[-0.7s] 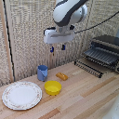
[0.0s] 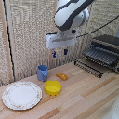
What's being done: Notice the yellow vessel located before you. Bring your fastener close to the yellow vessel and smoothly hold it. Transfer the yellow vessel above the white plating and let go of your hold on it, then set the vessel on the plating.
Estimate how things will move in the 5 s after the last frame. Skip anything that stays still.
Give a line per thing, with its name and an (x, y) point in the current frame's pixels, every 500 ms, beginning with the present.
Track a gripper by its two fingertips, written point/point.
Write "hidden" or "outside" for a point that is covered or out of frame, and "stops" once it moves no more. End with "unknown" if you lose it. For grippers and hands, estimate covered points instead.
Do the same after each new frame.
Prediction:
yellow bowl: (53, 88) (53, 88) (53, 88) (53, 88) (53, 88) (52, 85) (51, 80) (45, 77) (37, 75) (31, 81) (26, 87)
gripper: (66, 54)/(56, 56) (66, 62)/(56, 64) (67, 72)/(57, 75) (66, 82)/(56, 85) (65, 86)/(56, 88) (62, 86)/(59, 87) (60, 79)/(60, 79) (56, 71)/(56, 71) (45, 73)/(45, 73) (31, 81)/(30, 81) (27, 90)/(27, 90)

